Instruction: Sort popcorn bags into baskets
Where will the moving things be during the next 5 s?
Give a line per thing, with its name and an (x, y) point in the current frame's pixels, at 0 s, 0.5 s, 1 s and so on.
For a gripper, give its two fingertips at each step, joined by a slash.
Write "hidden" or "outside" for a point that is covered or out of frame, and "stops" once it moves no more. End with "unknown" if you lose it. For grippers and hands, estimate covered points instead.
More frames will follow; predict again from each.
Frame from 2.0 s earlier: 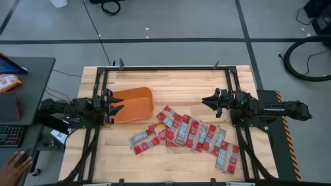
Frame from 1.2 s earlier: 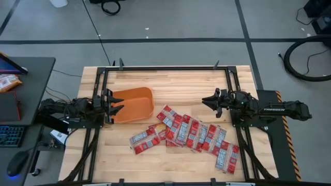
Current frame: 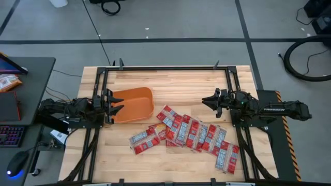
robot's right gripper: (202, 101)/(202, 99) (207, 91)/(207, 88) (202, 96)/(202, 93) (197, 106)/(197, 103) (195, 116)/(195, 113) (191, 129)/(190, 126) (193, 137)/(189, 131) (192, 136)/(188, 131) (186, 131)/(182, 126) (185, 130)/(181, 126) (182, 126)/(181, 126)

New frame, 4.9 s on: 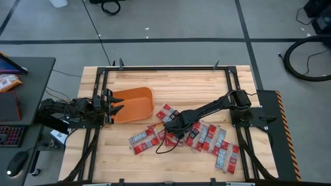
red popcorn bag: (178, 130) (177, 120) (176, 110) (175, 100) (175, 98) (176, 95) (175, 90) (171, 85) (169, 83) (167, 83) (157, 91)
red popcorn bag: (184, 128) (182, 126) (180, 125) stops
robot's left gripper: (124, 100)/(124, 105) (124, 100)/(124, 105) (124, 100)/(124, 105) (124, 100)/(124, 105) (124, 100)/(124, 105) (112, 91)/(111, 96) (128, 90)/(129, 95) (153, 82)/(159, 93) (167, 80)/(173, 92) (166, 81)/(169, 84) (160, 85)/(161, 87)
robot's right gripper: (184, 127)/(182, 125) (178, 120)/(178, 120) (174, 105)/(174, 105) (177, 94)/(177, 94) (180, 89)/(180, 88) (181, 85)/(181, 85) (180, 80)/(180, 80) (179, 73)/(179, 72) (173, 75)/(173, 75) (173, 75)/(173, 74) (186, 75)/(189, 67)

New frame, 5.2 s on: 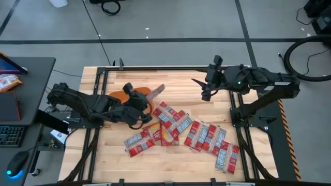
red popcorn bag: (152, 96) (142, 99) (136, 102) (134, 105) (132, 108) (129, 110) stops
robot's left gripper: (151, 95)/(152, 96) (136, 104)/(137, 105) (132, 103)/(133, 104) (133, 104)/(133, 105) (123, 104)/(123, 105) (125, 103)/(128, 109) (146, 126)/(151, 132) (145, 142)/(150, 146) (147, 142)/(151, 147) (152, 140)/(158, 147) (147, 140)/(152, 147)
robot's right gripper: (192, 79)/(195, 71) (185, 100)/(186, 92) (188, 115)/(188, 107) (190, 116)/(190, 109) stops

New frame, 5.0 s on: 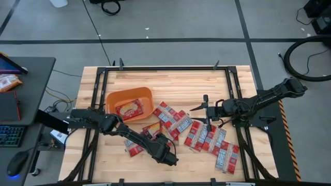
red popcorn bag: (140, 143) (138, 144) (137, 146) (134, 125) (132, 105) (132, 97) (134, 98) (135, 99) (135, 101) (135, 103) (135, 106)
robot's left gripper: (147, 140)/(152, 147) (146, 141)/(149, 147) (146, 146)/(146, 146) (147, 139)/(147, 139) (147, 120)/(147, 120) (143, 96)/(143, 96) (136, 97)/(137, 97) (136, 98)/(136, 98) (136, 102)/(137, 102) (129, 104)/(133, 105) (120, 107)/(124, 108)

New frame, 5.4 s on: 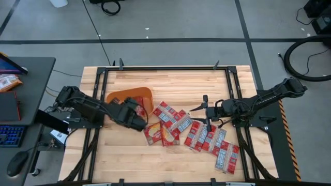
red popcorn bag: (170, 133) (170, 133) (170, 133) (170, 133) (170, 133) (171, 133) (171, 134) (164, 134) (148, 129) (134, 118) (131, 108)
robot's left gripper: (126, 107)/(129, 110) (159, 121)/(160, 124) (170, 127)/(172, 130) (164, 140)/(163, 144) (163, 141)/(160, 146) (165, 137)/(162, 142) (166, 141)/(164, 144) (166, 144)/(166, 144) (151, 129)/(151, 129) (142, 124)/(142, 124) (141, 111)/(141, 111)

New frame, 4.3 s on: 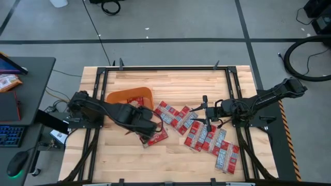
red popcorn bag: (136, 123) (132, 110) (130, 106) stops
red popcorn bag: (153, 135) (153, 135) (153, 135) (153, 135) (153, 135) (153, 135) (153, 135) (153, 135) (152, 136) (147, 129) (144, 110)
robot's left gripper: (142, 126)/(142, 126) (144, 115)/(144, 115) (131, 108)/(131, 108) (131, 103)/(135, 107) (158, 123)/(160, 128) (160, 135)/(162, 142) (158, 137)/(161, 145) (153, 138)/(155, 145) (152, 143)/(152, 143) (145, 135)/(145, 135) (140, 115)/(140, 115)

